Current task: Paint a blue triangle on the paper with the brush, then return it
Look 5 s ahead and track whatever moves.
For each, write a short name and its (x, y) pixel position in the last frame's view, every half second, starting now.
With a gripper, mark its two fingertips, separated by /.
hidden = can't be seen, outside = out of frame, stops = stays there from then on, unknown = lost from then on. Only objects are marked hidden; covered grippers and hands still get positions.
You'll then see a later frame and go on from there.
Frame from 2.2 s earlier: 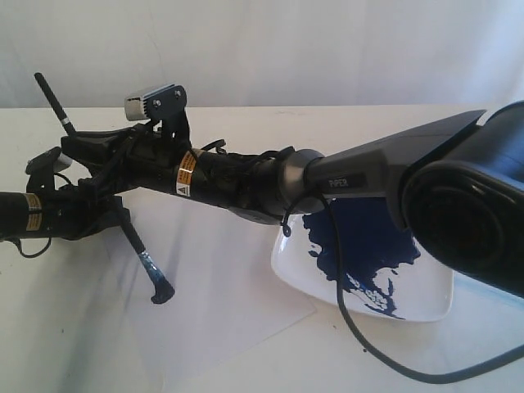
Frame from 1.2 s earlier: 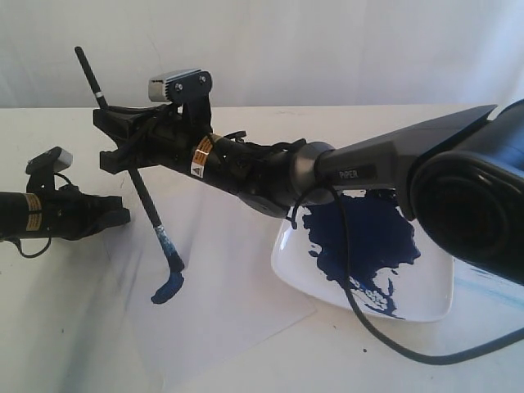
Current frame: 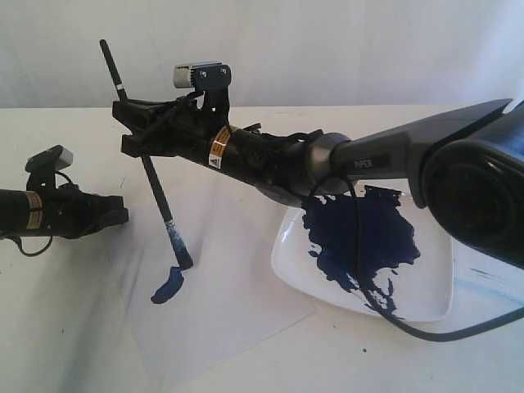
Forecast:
black paintbrush: (145, 155) (142, 160) (138, 163) (141, 167) (143, 169) (138, 166) (143, 169) (148, 171) (153, 170) (154, 168) (174, 159)
robot's right gripper: (113, 106)/(120, 105) (108, 113)/(115, 111) (103, 115)/(109, 113) (107, 117)/(113, 116) (107, 122)/(114, 120) (100, 118)/(108, 116) (104, 132)/(111, 130) (115, 122)/(122, 120) (122, 121)/(128, 120) (115, 120)/(121, 119) (143, 114)/(149, 113)

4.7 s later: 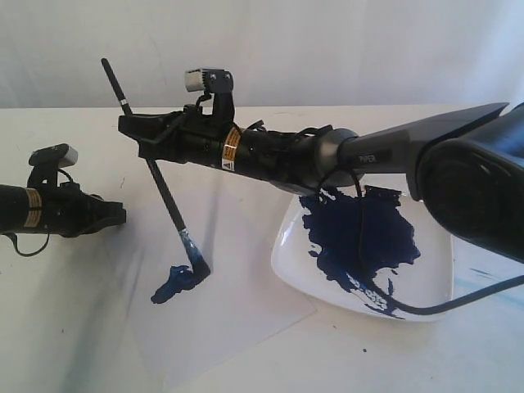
black paintbrush: (154, 167) (187, 154) (195, 157) (188, 172) (187, 185) (189, 201) (186, 214) (172, 216) (155, 212) (139, 209) (122, 211)
robot's right gripper: (119, 122)/(125, 121) (157, 109)/(162, 108) (163, 115)/(168, 114) (152, 132)/(156, 130) (143, 145)/(147, 144) (141, 161)/(144, 160) (136, 179)/(140, 177) (119, 184)/(122, 182) (106, 171)/(110, 168) (91, 169)/(96, 166) (68, 179)/(73, 176)

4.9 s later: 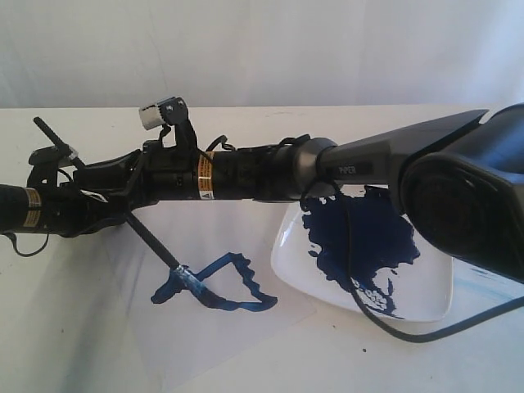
black paintbrush: (124, 213) (111, 203) (97, 199) (94, 186) (108, 170) (137, 125) (217, 113) (286, 124) (352, 142) (395, 158) (403, 174)
robot's right gripper: (72, 178)/(78, 175) (64, 164)/(70, 161) (49, 162)/(55, 158) (49, 145)/(55, 142) (64, 129)/(70, 127) (99, 73)/(104, 73) (190, 57)/(193, 59) (297, 64)/(300, 67) (388, 95)/(391, 101) (416, 108)/(419, 114) (431, 130)/(435, 136)

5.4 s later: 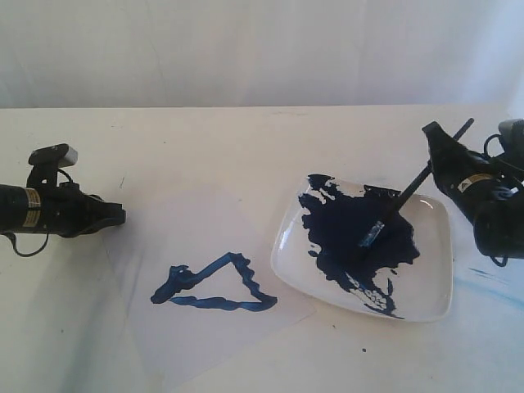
black paintbrush: (411, 189) (409, 195) (396, 201) stops
robot's left gripper: (146, 201)/(147, 200) (146, 201)/(147, 200) (146, 201)/(147, 200) (119, 174)/(121, 174) (112, 158)/(114, 158) stops
robot's right gripper: (435, 149)/(438, 155) (431, 151)/(439, 162) (441, 124)/(460, 139) outside outside outside outside outside outside outside outside

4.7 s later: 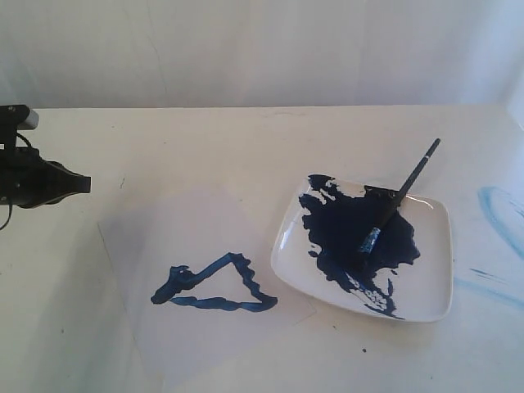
robot's left gripper: (110, 159)/(112, 159) (110, 159)/(112, 159) (110, 159)/(112, 159) (110, 159)/(112, 159) (110, 159)/(112, 159) (110, 159)/(112, 159) (110, 159)/(112, 159) (103, 148)/(105, 148) outside outside outside

